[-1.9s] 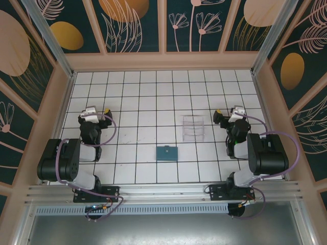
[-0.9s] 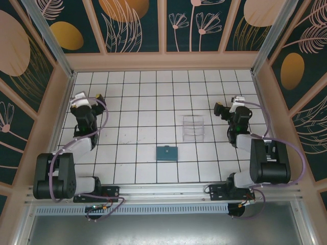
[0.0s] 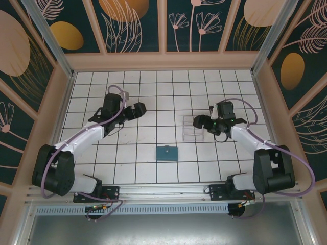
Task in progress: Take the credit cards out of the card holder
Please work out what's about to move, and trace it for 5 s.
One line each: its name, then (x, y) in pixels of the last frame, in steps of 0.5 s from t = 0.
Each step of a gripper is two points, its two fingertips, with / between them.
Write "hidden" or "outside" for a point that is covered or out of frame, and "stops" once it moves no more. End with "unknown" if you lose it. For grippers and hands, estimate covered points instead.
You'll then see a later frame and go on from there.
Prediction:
clear acrylic card stand: (193, 128) (184, 128) (178, 124) (173, 121) stops
robot's left gripper: (135, 112)/(147, 107) (147, 122)/(157, 117) (146, 122)/(157, 116) (145, 126)/(156, 122) (150, 145)/(158, 143) (160, 165)/(164, 165) (163, 167)/(165, 166) (160, 166)/(162, 165) (160, 157)/(162, 157) (160, 154)/(162, 153) (160, 150)/(162, 150)
robot's right gripper: (195, 121)/(207, 125) (183, 127)/(195, 130) (174, 117)/(186, 119) (173, 117)/(186, 118) (165, 131)/(178, 129) (161, 139)/(172, 137) (163, 144)/(172, 142) (167, 151)/(175, 150) (165, 158)/(173, 157) (166, 153)/(174, 150) (169, 150)/(173, 143)

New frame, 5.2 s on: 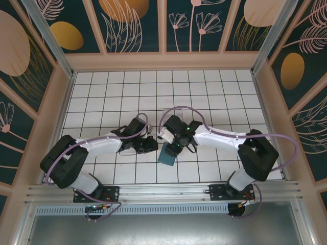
robot's left gripper: (158, 150)/(160, 149) (152, 150)/(154, 149) (152, 149)/(154, 149) (152, 149)/(154, 148) (156, 150)/(158, 149) (158, 153)/(159, 152) (157, 154)/(158, 153) (155, 153)/(156, 152) (152, 149)/(154, 147) stops
robot's right gripper: (168, 149)/(172, 142) (167, 153)/(171, 145) (167, 154)/(170, 146) (166, 154)/(168, 148) (161, 151)/(162, 148) (159, 151)/(160, 149) (159, 148)/(160, 147) (161, 145)/(168, 137) (162, 140)/(176, 139) (164, 151)/(175, 151) (172, 152)/(174, 152)

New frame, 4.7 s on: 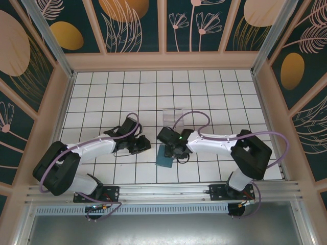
black credit card: hidden hidden hidden hidden (161, 151) (162, 152) (163, 153) (165, 155) stops
robot's left gripper: (151, 149)/(153, 148) (151, 149)/(154, 148) (155, 149)/(163, 147) (155, 150)/(165, 148) (153, 151)/(162, 149) (153, 148)/(155, 148) (154, 148)/(155, 148) (158, 152)/(159, 152) (151, 153)/(154, 153) (148, 157)/(151, 156) (148, 157)/(151, 156)
robot's right gripper: (168, 151)/(175, 151) (173, 150)/(173, 150) (168, 144)/(168, 144) (167, 142)/(167, 142) (168, 143)/(168, 143) (172, 144)/(172, 144) (173, 145)/(178, 146) (174, 141)/(182, 142) (165, 143)/(172, 144) (170, 154)/(174, 154) (176, 154)/(178, 154)

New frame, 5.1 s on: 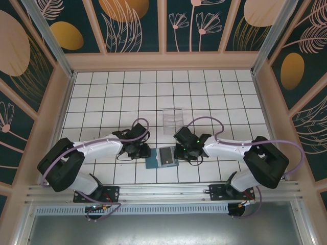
robot's left gripper: (147, 156)/(151, 155) (149, 146)/(153, 145) (165, 148)/(168, 148) (159, 159)/(161, 159) (158, 159)/(159, 159) (157, 153)/(160, 151) (160, 155)/(163, 154) (160, 156)/(163, 155) stops
robot's right gripper: (176, 153)/(179, 153) (174, 149)/(178, 150) (173, 149)/(176, 149) (169, 147)/(172, 148) (168, 148)/(172, 149) stops

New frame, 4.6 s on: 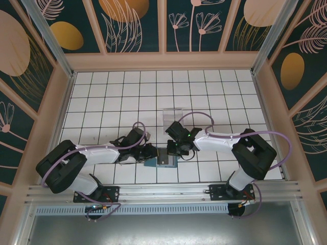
black credit card: (163, 156) (163, 156) (163, 156) (161, 156) (158, 155) (154, 150) (158, 137) (164, 124) (170, 119) (171, 122) (174, 124)
robot's left gripper: (158, 157)/(160, 156) (159, 158)/(161, 156) (160, 157)/(162, 156) (160, 156)/(161, 155) (156, 155)/(156, 154) (154, 149)/(154, 149) (157, 136)/(157, 136) (167, 122)/(167, 122) (174, 116)/(174, 116) (176, 120)/(176, 121) (179, 122)/(179, 122)
robot's right gripper: (169, 150)/(170, 150) (169, 150)/(170, 150) (169, 150)/(170, 150) (169, 150)/(170, 150) (169, 150)/(170, 150) (170, 149)/(171, 149) (171, 144)/(172, 144) (185, 131)/(185, 131) (195, 127)/(195, 127) (196, 128)/(197, 128) (196, 129)/(197, 129)

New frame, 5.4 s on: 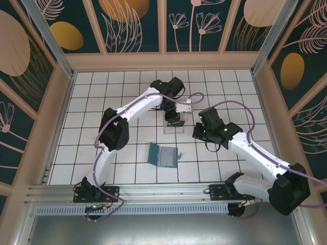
robot's left gripper: (181, 122)/(181, 122) (178, 124)/(179, 125) (179, 112)/(181, 117) (172, 107)/(176, 111) (163, 114)/(169, 114) (166, 140)/(172, 140) (168, 154)/(174, 154) (168, 155)/(175, 155) (166, 158)/(174, 158) (165, 157)/(172, 157) (164, 157)/(171, 157)
robot's right gripper: (196, 129)/(197, 129) (196, 129)/(197, 130) (195, 130)/(196, 130) (182, 138)/(186, 138) (175, 147)/(181, 147) (177, 152)/(179, 152) (177, 150)/(178, 150) stops

